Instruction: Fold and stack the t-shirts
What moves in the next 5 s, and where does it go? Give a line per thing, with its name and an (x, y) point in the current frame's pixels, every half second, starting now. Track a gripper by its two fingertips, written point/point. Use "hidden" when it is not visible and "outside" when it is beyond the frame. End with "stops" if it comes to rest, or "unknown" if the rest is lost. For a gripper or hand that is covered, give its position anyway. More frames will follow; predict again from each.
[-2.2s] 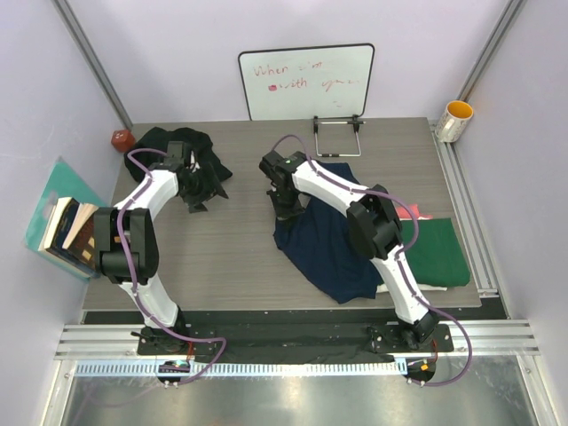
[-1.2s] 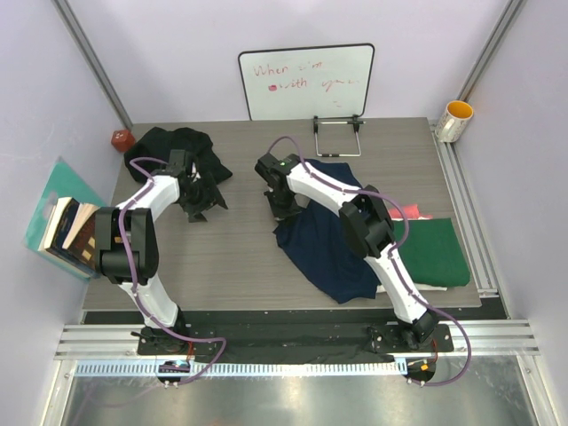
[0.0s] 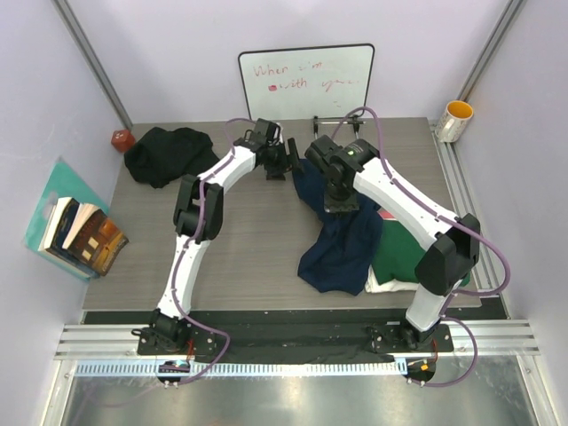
navy blue t-shirt: (340, 231) (342, 231) (328, 218) (310, 208) (300, 207) (291, 211) (289, 216) stops
robot's left gripper: (287, 179)/(305, 172) (309, 175)/(315, 173) (264, 185)/(264, 185) (215, 149)/(216, 149) (167, 169)/(186, 163) (191, 214)/(211, 207) (242, 239)/(263, 238) (256, 264)/(275, 269) (264, 264)/(283, 271) (272, 268)/(278, 270) (273, 266)/(291, 273)
robot's right gripper: (338, 217)/(338, 217) (346, 225)/(346, 225) (361, 214)/(361, 214) (352, 155)/(352, 155) (358, 130)/(358, 130) (350, 159)/(350, 159) (341, 190)/(341, 190) (337, 191)/(337, 191) (337, 196)/(337, 196) (342, 199)/(342, 199) (345, 198)/(345, 198)

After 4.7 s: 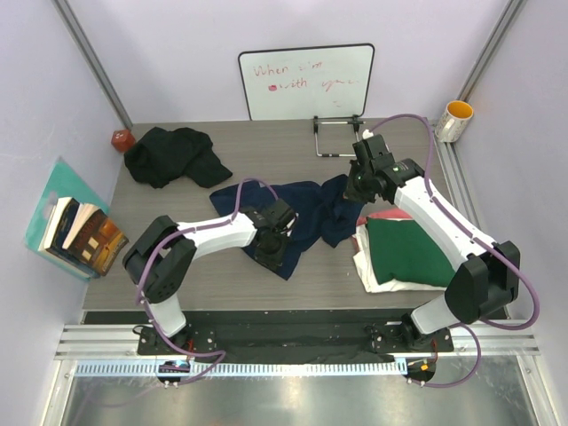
navy blue t-shirt: (290, 218) (289, 218) (289, 217) (293, 212) (296, 195) (281, 159) (265, 176) (271, 216) (270, 230) (268, 225) (266, 217)
robot's left gripper: (275, 269)/(278, 269) (270, 266)/(288, 272) (272, 270)/(285, 276) (276, 268)/(276, 268) (207, 178)/(208, 178) (154, 124)/(155, 124) (80, 130)/(80, 130) (172, 134)/(172, 134) (188, 174)/(188, 174) (185, 154)/(185, 154) (179, 159)/(179, 159)
robot's right gripper: (345, 198)/(345, 198) (345, 198)/(345, 198) (354, 200)/(354, 200) (356, 202)/(356, 202) (366, 140)/(366, 140) (377, 80)/(377, 80) (423, 66)/(423, 66) (346, 84)/(346, 84) (337, 162)/(337, 162) (332, 148)/(332, 148) (326, 137)/(326, 137)

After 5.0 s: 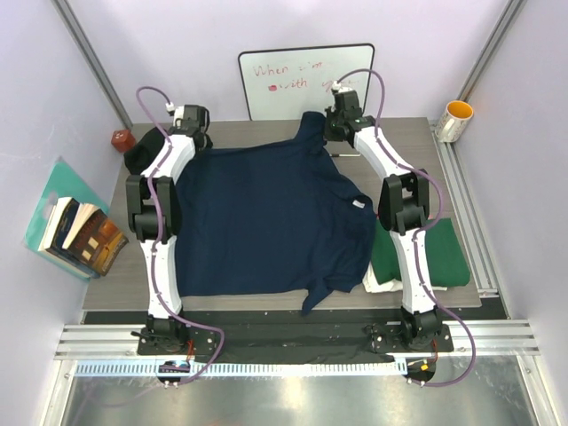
robot's left gripper: (178, 159)/(179, 159) (181, 159)/(181, 159) (182, 164)/(182, 164) (182, 173)/(183, 173) (183, 174)/(183, 174) (184, 174)/(184, 174) (184, 174)/(185, 174) (185, 175)/(185, 175) (185, 177)/(186, 177) (183, 177)/(183, 177) (176, 160)/(176, 160)
robot's right gripper: (326, 135)/(326, 135) (326, 140)/(331, 140) (317, 127)/(323, 128) (299, 151)/(306, 151) (303, 148)/(309, 148) (307, 132)/(314, 132) (309, 143)/(317, 143) (308, 152)/(316, 152) (314, 153)/(314, 153) (326, 133)/(326, 133) (341, 125)/(341, 125)

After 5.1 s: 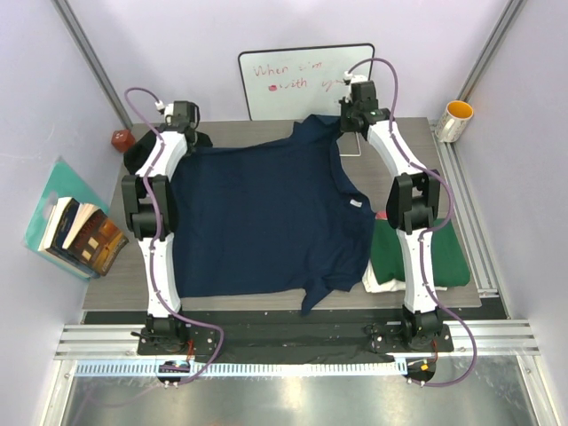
navy blue t-shirt: (264, 217) (262, 214) (260, 212) (259, 212) (259, 216) (258, 225) (258, 229) stops
robot's left gripper: (175, 156)/(175, 156) (170, 156)/(171, 156) (171, 152)/(171, 152) (176, 167)/(176, 167) (169, 160)/(169, 160) (173, 181)/(173, 181) (169, 191)/(169, 191) (168, 209)/(168, 209) (166, 213)/(166, 213) (158, 221)/(173, 220) (148, 202)/(165, 200)
robot's right gripper: (343, 125)/(343, 125) (340, 119)/(340, 119) (337, 126)/(337, 126) (338, 126)/(338, 126) (343, 136)/(343, 136) (337, 163)/(337, 163) (342, 178)/(342, 178) (345, 187)/(345, 187) (343, 197)/(343, 197) (345, 201)/(351, 201) (345, 193)/(354, 193)

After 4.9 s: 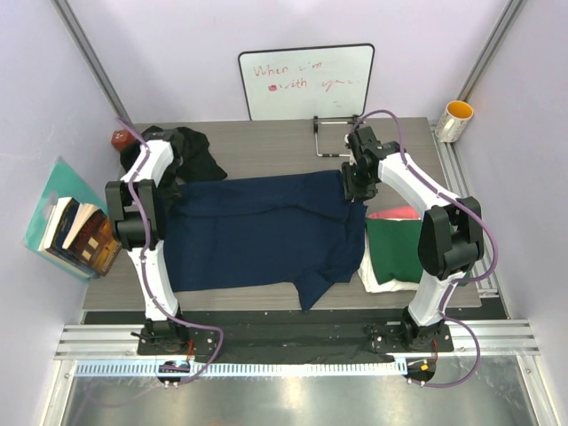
robot's left gripper: (149, 211)/(165, 209) (186, 189)/(202, 187) (220, 196)/(235, 196) (222, 201)/(236, 201) (223, 202)/(237, 202) (226, 202)/(238, 203) (226, 202)/(238, 202) (226, 202)/(238, 202) (227, 202)/(239, 202) (237, 204)/(237, 204) (237, 204)/(237, 204)
robot's right gripper: (347, 202)/(357, 201) (332, 183)/(341, 182) (333, 195)/(345, 195) (338, 201)/(354, 200) (345, 204)/(350, 204) (349, 198)/(349, 198) (336, 221)/(336, 221) (332, 236)/(332, 236) (333, 242)/(337, 241) (325, 212)/(336, 209) (308, 192)/(316, 191)

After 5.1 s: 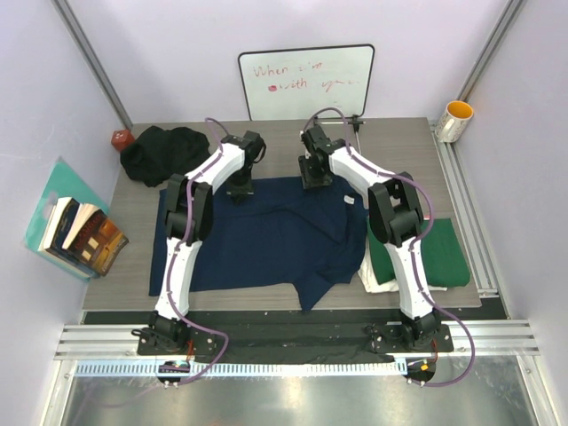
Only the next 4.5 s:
robot's right gripper: (306, 190)/(316, 189) (308, 204)/(316, 203) (305, 227)/(313, 225) (303, 209)/(318, 204) (302, 205)/(317, 201) (307, 202)/(307, 202) (306, 209)/(306, 209) (289, 232)/(295, 230) (290, 232)/(299, 229) (317, 190)/(317, 190)

